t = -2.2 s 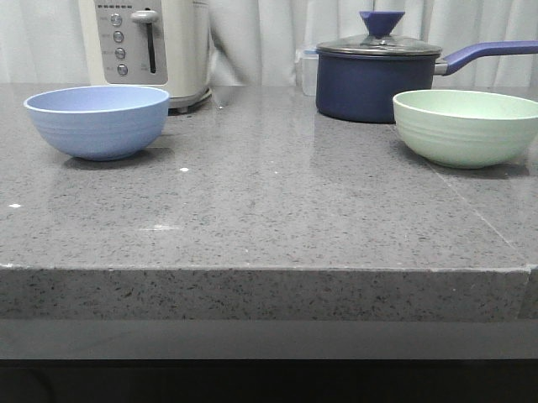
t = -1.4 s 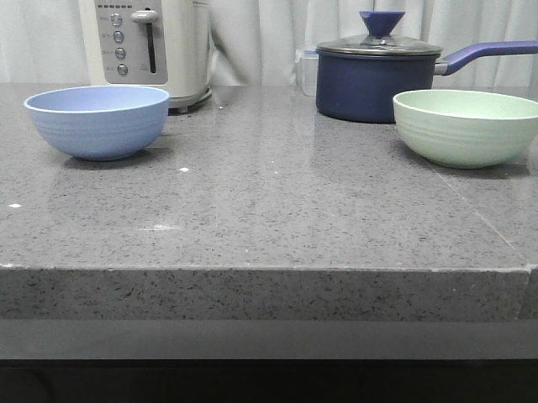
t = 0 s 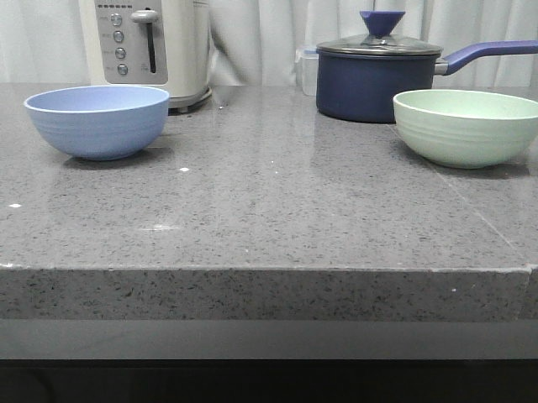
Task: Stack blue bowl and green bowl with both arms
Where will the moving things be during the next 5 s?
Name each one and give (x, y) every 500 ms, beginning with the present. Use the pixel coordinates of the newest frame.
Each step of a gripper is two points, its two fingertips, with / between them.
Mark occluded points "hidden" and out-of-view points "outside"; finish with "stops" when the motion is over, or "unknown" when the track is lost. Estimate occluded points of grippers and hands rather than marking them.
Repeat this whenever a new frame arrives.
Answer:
green bowl: (468, 128) (468, 128) (468, 128) (468, 128) (468, 128) (466, 128) (449, 119) (392, 106) (287, 117) (286, 128) (286, 128)
robot's right gripper: outside outside outside outside outside (507, 102)/outside (523, 108)/(527, 109) (434, 74)/(438, 75) (332, 92)/(336, 92) (324, 102)/(343, 103) (349, 2)/(378, 5)

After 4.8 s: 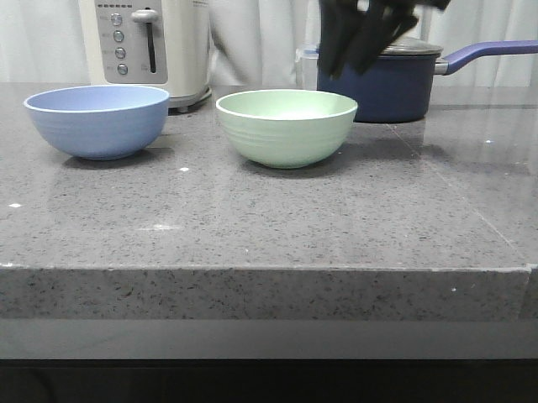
blue bowl: (97, 122) (97, 122) (97, 122) (97, 122) (97, 122) (97, 122) (97, 122) (97, 122) (98, 121) (104, 78) (205, 41)
robot's left gripper: outside outside outside outside outside outside outside outside/(28, 101) (9, 110)/(21, 110) (22, 54)/(24, 54) (140, 23)/(142, 23)
robot's right gripper: (326, 62)/(353, 64) (403, 22)/(421, 22) (384, 99)/(384, 99) (367, 112)/(367, 112) stops

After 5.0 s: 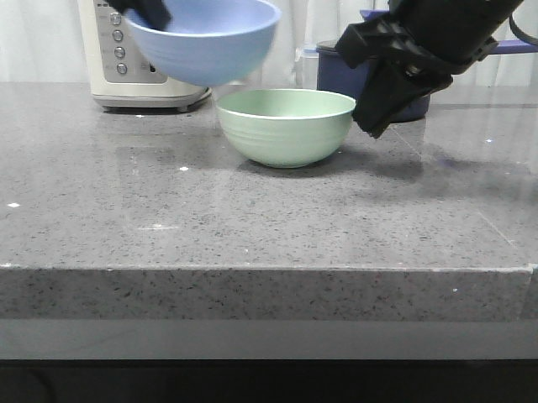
blue bowl: (203, 40) (257, 54) (280, 78) (283, 96) stops
robot's left gripper: (135, 21)/(137, 21) (195, 41)/(197, 41) (201, 62)/(203, 61) (198, 60)/(226, 57) outside outside outside outside outside outside outside
robot's right gripper: (367, 110)/(367, 110) (367, 110)/(367, 110) (367, 110)/(367, 110) (367, 110)/(367, 110) (367, 110)/(367, 110) (367, 110)/(367, 110) (367, 110)/(367, 110) (395, 72)/(395, 72) outside outside outside

